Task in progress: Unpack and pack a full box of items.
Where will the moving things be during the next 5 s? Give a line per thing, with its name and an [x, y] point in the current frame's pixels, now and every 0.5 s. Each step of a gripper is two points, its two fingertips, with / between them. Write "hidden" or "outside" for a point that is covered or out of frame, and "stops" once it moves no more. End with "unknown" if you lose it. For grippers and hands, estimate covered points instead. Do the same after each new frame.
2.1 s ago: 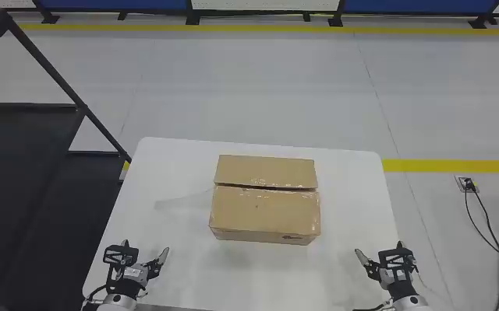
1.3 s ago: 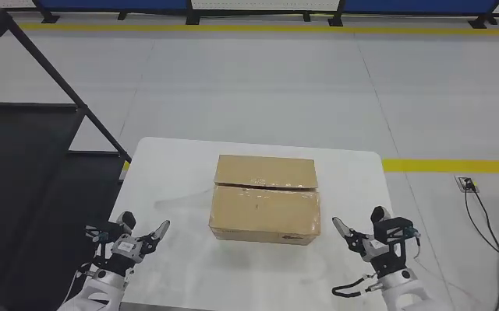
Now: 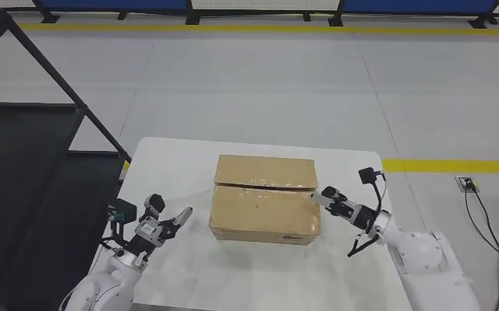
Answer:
robot's left gripper: [155, 196]/[192, 210] [155, 197]/[191, 210] [162, 195]/[197, 209] [176, 207]/[212, 229] [182, 219]/[216, 245] [182, 219]/[216, 245] [182, 219]/[216, 245] [182, 219]/[216, 245] [182, 219]/[216, 245] [177, 216]/[212, 241] [161, 211]/[197, 230]
robot's right gripper: [311, 197]/[323, 193] [325, 201]/[319, 192] [329, 241]/[314, 214] [312, 267]/[308, 240] [327, 207]/[312, 209] [303, 184]/[306, 201] [313, 141]/[305, 166] [302, 113]/[306, 141] [289, 116]/[301, 143] [260, 140]/[272, 159] [246, 165]/[263, 183]

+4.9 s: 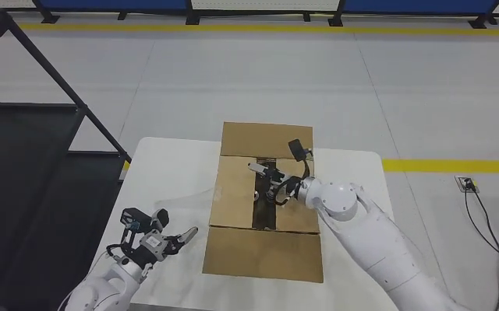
robot's left gripper: [162, 211]/[198, 230] [163, 216]/[198, 236] [183, 210]/[221, 235] [189, 200]/[227, 217] [166, 201]/[204, 210] [141, 212]/[177, 213] [138, 215]/[173, 215] [124, 189]/[167, 204] [218, 179]/[251, 204] [258, 193]/[288, 206] [277, 201]/[303, 216]
robot's right gripper: [249, 163]/[265, 182] [235, 166]/[251, 185] [235, 143]/[239, 170] [222, 148]/[222, 177] [238, 145]/[236, 167] [290, 144]/[279, 162] [320, 147]/[301, 163] [337, 152]/[320, 166] [392, 169]/[365, 180] [420, 176]/[389, 189] [424, 175]/[392, 188]

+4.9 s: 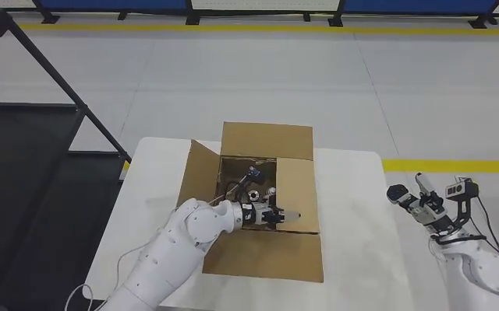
robot's left gripper: [274, 202]/[300, 216] [293, 198]/[320, 225] [316, 202]/[349, 238] [326, 205]/[362, 241] [325, 207]/[361, 240] [337, 210]/[371, 242] [303, 190]/[339, 228] [167, 234]/[198, 276] [127, 270]/[151, 309] [127, 252]/[149, 289] [114, 250]/[123, 287]
robot's right gripper: [422, 174]/[391, 187] [442, 178]/[406, 192] [470, 200]/[427, 210] [476, 208]/[433, 219] [475, 201]/[432, 214] [493, 201]/[443, 210] outside/[439, 189] [358, 216]/[341, 194] [282, 209]/[301, 189] [255, 223]/[286, 185] [269, 213]/[302, 179]

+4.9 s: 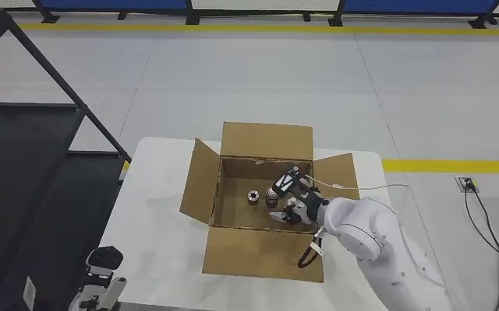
white plastic bottle: [290, 208] [290, 208] [290, 208] [290, 208] [300, 195] [353, 199] [382, 207] [378, 209] [373, 207] stops
robot's left gripper: [108, 247]/[121, 283] [114, 248]/[123, 285] [124, 217]/[133, 248] [124, 216]/[133, 247] [124, 216]/[133, 247] [124, 216]/[133, 247] [124, 216]/[133, 247] [124, 216]/[133, 247] [124, 216]/[133, 247] [121, 215]/[129, 245] [97, 216]/[101, 242]
robot's right gripper: [268, 218]/[299, 182] [266, 213]/[298, 179] [274, 219]/[299, 183] [284, 216]/[296, 199] [286, 200]/[292, 193] [365, 194]/[377, 191] [374, 213]/[384, 211] [369, 210]/[378, 208] [365, 204]/[397, 200] [321, 188]/[372, 165] [260, 202]/[291, 171]

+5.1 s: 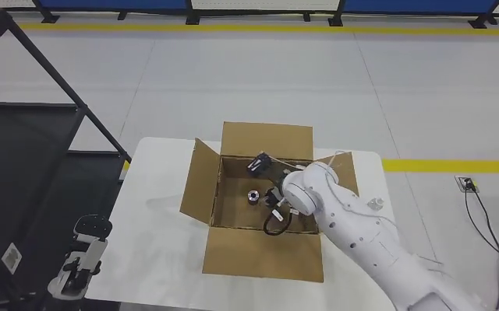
blue spray can: [271, 197] [271, 194] [278, 184] [344, 199] [384, 227] [379, 232] [374, 230] stops
robot's left gripper: [97, 216]/[101, 242] [97, 216]/[101, 242] [97, 216]/[101, 242] [97, 216]/[101, 242] [97, 216]/[101, 242] [97, 216]/[101, 242] [97, 216]/[101, 242] [97, 216]/[101, 242] [84, 215]/[86, 235] stops
robot's right gripper: [259, 205]/[289, 175] [261, 206]/[284, 187] [262, 186]/[270, 178] [341, 195]/[355, 189] [378, 238]/[391, 236] [373, 232]/[385, 230] [361, 231]/[393, 228] [339, 197]/[396, 181] [247, 199]/[279, 166] [237, 211]/[267, 185] [239, 206]/[262, 189]

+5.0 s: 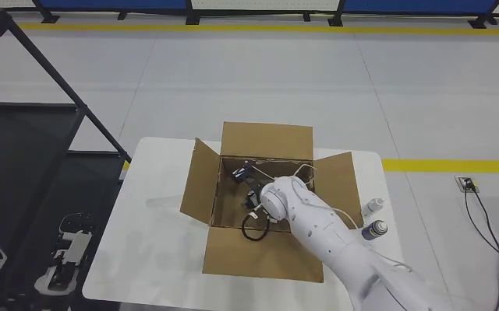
small metal cylinder: [253, 197] [246, 186] [260, 186] [336, 218] [351, 247] [350, 246] stops
robot's right gripper: [239, 206]/[262, 189] [241, 188]/[247, 184] [256, 187]/[263, 182] [331, 220]/[338, 215] [347, 248]/[354, 245] [348, 245]/[355, 242] [341, 248]/[359, 239] [334, 239]/[354, 229] [317, 232]/[333, 223] [313, 230]/[330, 219] [333, 253]/[367, 238]

